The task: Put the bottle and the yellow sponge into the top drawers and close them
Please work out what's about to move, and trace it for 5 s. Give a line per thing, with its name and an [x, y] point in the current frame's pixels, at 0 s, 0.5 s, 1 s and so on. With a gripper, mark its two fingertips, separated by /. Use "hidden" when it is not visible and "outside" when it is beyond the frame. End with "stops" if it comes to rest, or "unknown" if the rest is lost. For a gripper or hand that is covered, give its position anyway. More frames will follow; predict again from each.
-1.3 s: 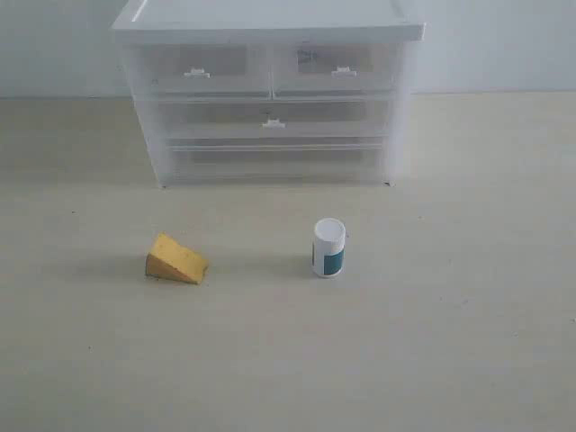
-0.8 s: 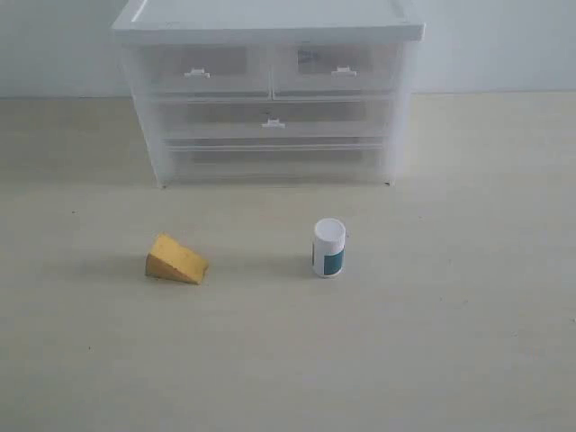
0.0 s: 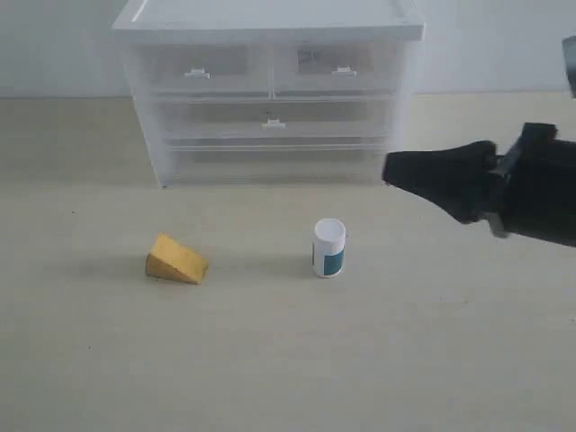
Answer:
yellow sponge wedge: [176, 260] [176, 260] [176, 260] [176, 260] [176, 260] [176, 260] [176, 260] [107, 251] [39, 241] [120, 146] [203, 145]
small clear plastic drawer: [203, 71] [203, 71] [203, 71] [203, 71] [192, 91] [180, 110] [171, 124] stops
robot's right gripper: [411, 159]/[411, 159] [192, 87]/[214, 125] [179, 57]/[194, 100] [191, 75]/[191, 77] [163, 139]/[164, 141] [116, 265]/[174, 253] [136, 315]/[188, 250] [145, 293]/[164, 269] [42, 334]/[69, 290] [155, 102]/[186, 83] [138, 126]/[199, 89]

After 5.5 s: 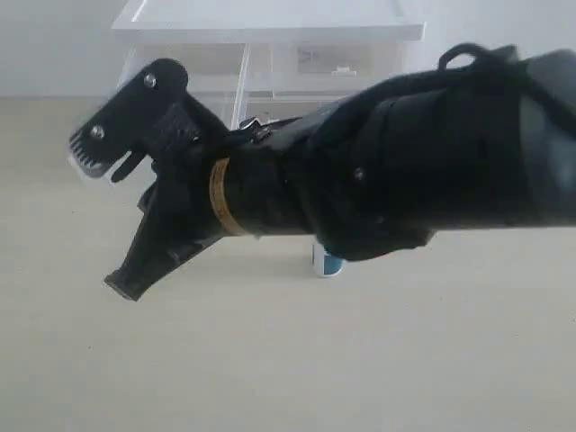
small clear plastic drawer: [171, 124] [180, 112] [194, 81] [203, 74] stops
robot's right gripper: [141, 200]/[146, 196] [186, 149]/[189, 144] [189, 71]/[192, 68] [253, 68]/[253, 68] [324, 99]/[325, 99] outside outside [369, 71]/[379, 79] [329, 81]/[347, 112] [333, 78]/[333, 79] [348, 123]/[348, 123]

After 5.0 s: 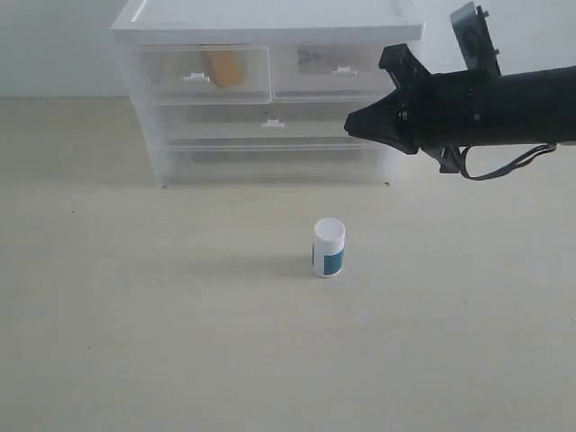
robot's right gripper: [348, 123]/[348, 123] [439, 31]/[439, 31] [490, 33]/[490, 33] [423, 15]/[423, 15] [323, 95]/[336, 125] [361, 61]/[353, 102] [345, 74]/[344, 77] [342, 119]/[342, 120] [330, 83]/[333, 105] [330, 46]/[336, 82] [338, 54]/[342, 80]

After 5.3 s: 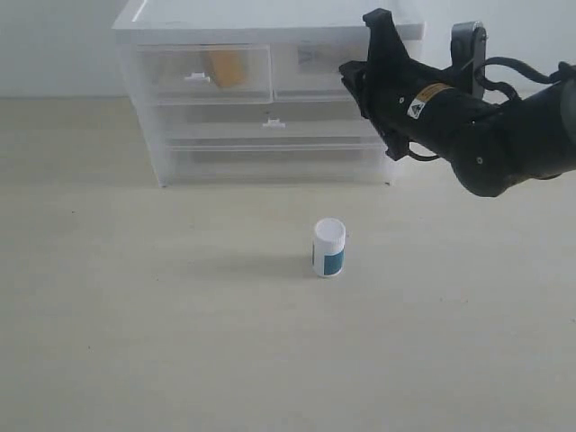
white bottle with teal label: [328, 247] [328, 247] [328, 247] [328, 247] [328, 247] [339, 231] [401, 82] hidden hidden [365, 87] [350, 83]
small clear plastic drawer: [336, 69] [338, 72] [349, 97] stops
robot's right gripper: [349, 69]/[350, 72] [350, 70]/[350, 73] [356, 116]/[356, 118] [292, 145]/[319, 175] [303, 218]/[348, 206] [313, 242]/[336, 228] [359, 94]/[392, 65] [345, 15]/outside [336, 80]/[337, 24] outside [349, 73]/[349, 73]

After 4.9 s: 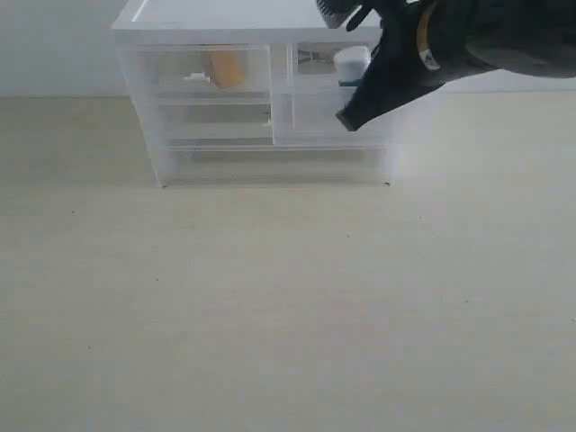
white bottle with teal label: [356, 80] [328, 96] [328, 96] [327, 94] [326, 92] [328, 76] hidden [326, 61] stops
small clear plastic drawer: [349, 97] [349, 97] [349, 97] [347, 95] [346, 93] [343, 80] [336, 69] stops
robot's right gripper: [387, 61]/[387, 61] [355, 57]/[355, 57] [330, 116]/[330, 116] [345, 58]/[346, 57] [310, 102]/[310, 101] [340, 74]/[340, 74] [328, 59]/[329, 59] [391, 85]/[391, 85] [545, 226]/[545, 226] outside outside

